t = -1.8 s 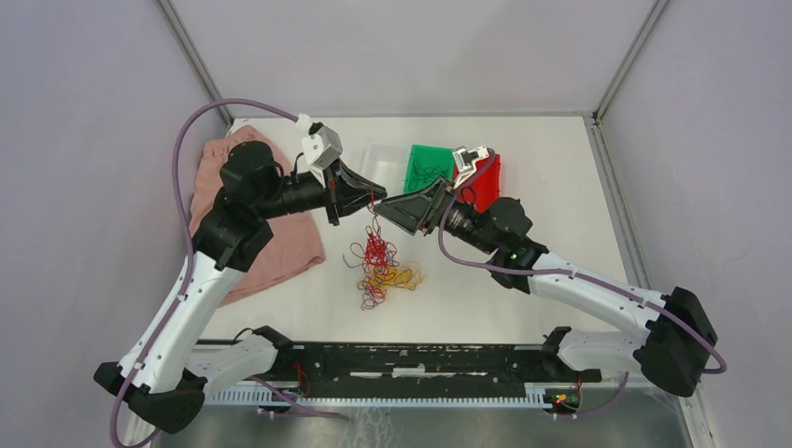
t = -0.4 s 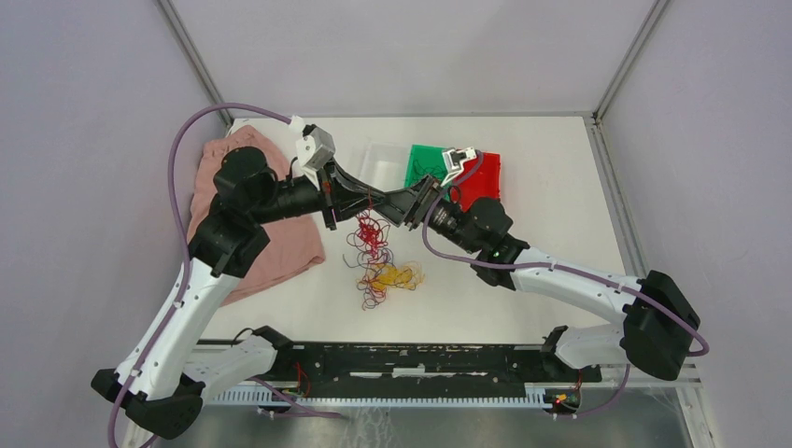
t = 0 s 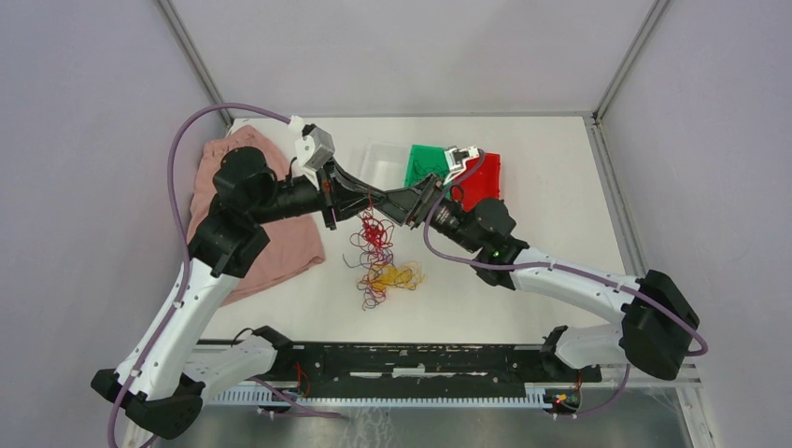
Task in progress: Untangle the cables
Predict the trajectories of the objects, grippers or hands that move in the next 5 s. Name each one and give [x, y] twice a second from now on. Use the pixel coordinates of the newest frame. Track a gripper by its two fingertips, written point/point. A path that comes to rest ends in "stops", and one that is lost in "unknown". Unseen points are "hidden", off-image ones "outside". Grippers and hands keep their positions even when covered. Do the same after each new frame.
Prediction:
red cable: [372, 235] [359, 246] [363, 257] [367, 242] [340, 193] [339, 198] [339, 203] [338, 189] [324, 169] [313, 179] [296, 197]
red cable: [372, 272] [369, 272] [363, 285] [370, 291] [360, 268] [354, 266] [354, 271] [357, 276] [358, 276] [354, 278] [342, 289]
robot's left gripper: [386, 196]/[386, 196] [389, 191]/[389, 191] [386, 169]/[386, 169] [371, 120]/[371, 120] [297, 19]/[297, 19] [302, 30]/[302, 30] [311, 41]/[311, 41] [297, 21]/[297, 21] outside outside outside
robot's right gripper: [364, 197]/[370, 195] [335, 211]/[346, 207] [340, 233]/[354, 231] [359, 249]/[374, 247] [378, 258]/[391, 256] [366, 232]/[393, 219] [329, 238]/[351, 219] [362, 249]/[365, 247] [363, 264]/[385, 255] [372, 267]/[395, 257] [359, 263]/[378, 247]

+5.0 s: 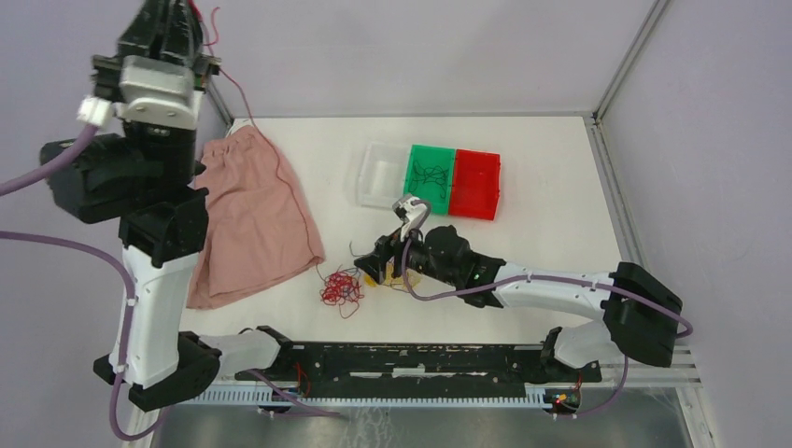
red cable: [295, 198] [313, 204] [312, 204] [349, 220] [358, 259] [360, 262] [361, 263] [358, 265] [362, 274] stops
red cable: [342, 290] [340, 295] [339, 295] [347, 282] [355, 276] [357, 275] [357, 274] [357, 274] [361, 280] stops
robot's left gripper: outside outside outside [306, 78]/[306, 78] [366, 223]/[366, 223] [368, 237]/[369, 238] [374, 232]/[374, 232] [371, 213]/[371, 213] [375, 228]/[376, 230] [367, 259]/[370, 267] [364, 248]/[368, 256]
robot's right gripper: [355, 262]/[374, 245] [325, 269]/[334, 250] [310, 270]/[314, 255] [350, 223]/[350, 223] [363, 225]/[363, 225] [364, 222]/[364, 222] [362, 222]/[362, 222] [373, 232]/[378, 225] [387, 219]/[390, 215] [398, 237]/[409, 229] [393, 255]/[406, 245]

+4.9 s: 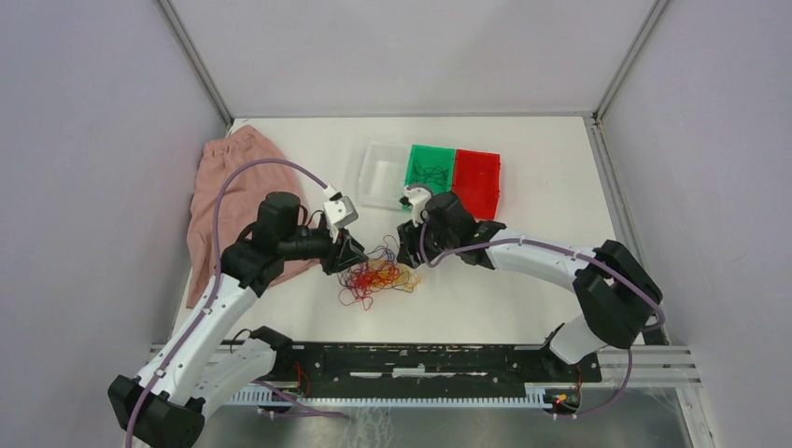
red cable: [366, 276] [366, 275] [362, 270] [361, 269] [361, 270] [359, 272] [364, 263] [366, 242] [366, 216] [355, 165] [372, 152]
robot's left gripper: [364, 250]/[368, 258] [363, 245]/[366, 253] [361, 234]/[368, 248] [371, 249]/[375, 261] [370, 257]/[373, 266] [380, 255]/[380, 255] [375, 236]/[375, 236] [374, 230]/[374, 230] [366, 190]/[366, 190] [342, 108]/[342, 108] [366, 102]/[366, 102]
robot's right gripper: [398, 259]/[411, 249] [395, 242]/[395, 242] [376, 211]/[376, 211] [366, 220]/[366, 220] [367, 219]/[367, 219] [369, 225]/[372, 213] [383, 257]/[392, 231] [352, 251]/[362, 235] [362, 249]/[376, 238] [373, 258]/[390, 247] [402, 224]/[433, 215]

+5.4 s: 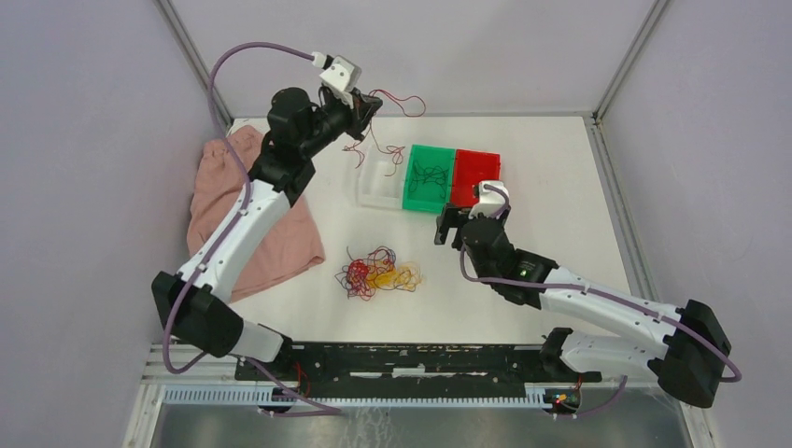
red cable: [387, 131] [395, 137] [392, 142] [390, 148] [388, 158] [386, 167] stops
red cable: [360, 275] [360, 275] [360, 275] [360, 275] [360, 275] [360, 275] [360, 275] [360, 275] [360, 275] [361, 270] [366, 248]
robot's left gripper: [381, 100]/[381, 100] [391, 102]/[391, 102] [383, 105]/[383, 105] [389, 130]/[390, 131] [375, 142]/[385, 145] [364, 166]/[374, 172] [360, 213]/[367, 229] [357, 255]/[360, 266] [359, 262]/[362, 270] [362, 257]/[362, 257] [368, 217]/[368, 217]
robot's right gripper: [439, 217]/[474, 217] [457, 210]/[493, 213] [462, 210]/[497, 213] [461, 212]/[495, 214] [461, 214]/[495, 216] [440, 218]/[473, 216] [408, 241]/[437, 232] [409, 240]/[437, 231] [410, 236]/[439, 228] [411, 235]/[439, 227] [389, 228]/[415, 213]

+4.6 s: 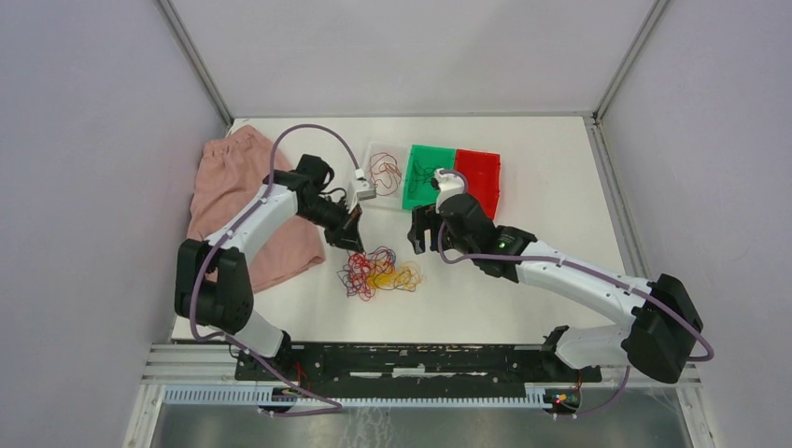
red cable: [361, 269] [368, 240] [366, 240] [371, 241] [374, 244] [369, 256] [366, 264] [368, 271] stops
robot's left gripper: [363, 251]/[363, 251] [369, 217]/[369, 217] [369, 213]/[369, 213] [371, 209]/[371, 209] [375, 207]/[375, 207] [372, 176]/[372, 176] [358, 141]/[358, 141] [349, 252]/[357, 265] [350, 280]/[355, 308] [355, 280]/[363, 307] [348, 277]/[351, 283]
robot's right gripper: [409, 235]/[437, 226] [382, 227]/[406, 209] [365, 222]/[387, 203] [366, 207]/[391, 194] [366, 205]/[391, 197] [384, 211]/[410, 205] [398, 234]/[422, 229] [403, 233]/[426, 228] [408, 230]/[432, 225] stops

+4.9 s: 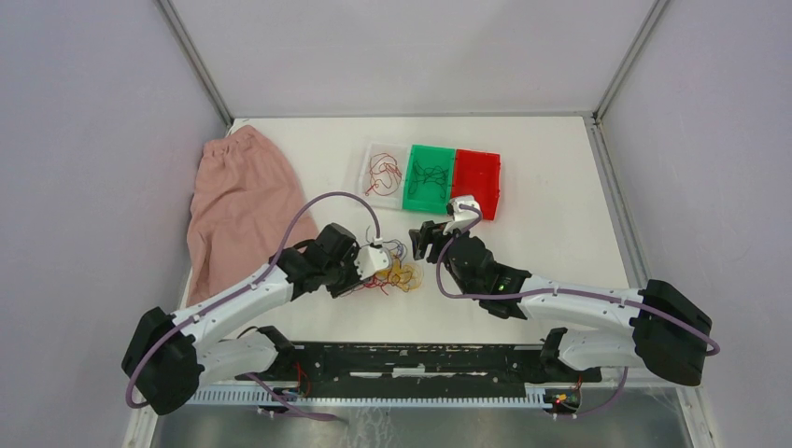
red cable: [370, 274] [370, 274] [366, 265] [369, 238] [359, 207] [360, 217] [359, 199] [344, 180] [329, 160] [316, 130] [317, 108]
multicoloured cable tangle: [387, 269] [387, 269] [385, 266] [387, 267] [387, 266] [384, 272] [386, 271] [384, 269] [373, 265] [367, 268] [363, 271]
robot's left gripper: [348, 276]/[352, 286] [347, 286]/[348, 290] [353, 241]/[353, 241] [349, 199]/[349, 199] [348, 162]/[348, 162] [346, 149]/[346, 149] [335, 104]/[335, 104] [296, 61]/[296, 61] [271, 23]/[271, 23] outside outside
robot's right gripper: [411, 229]/[435, 225] [412, 228]/[436, 224] [405, 230]/[433, 222] [372, 226]/[396, 206] [365, 232]/[386, 208] [361, 226]/[381, 205] [355, 236]/[375, 217] [356, 239]/[372, 226] [352, 238]/[368, 225] [354, 238]/[369, 229] [371, 247]/[385, 241]

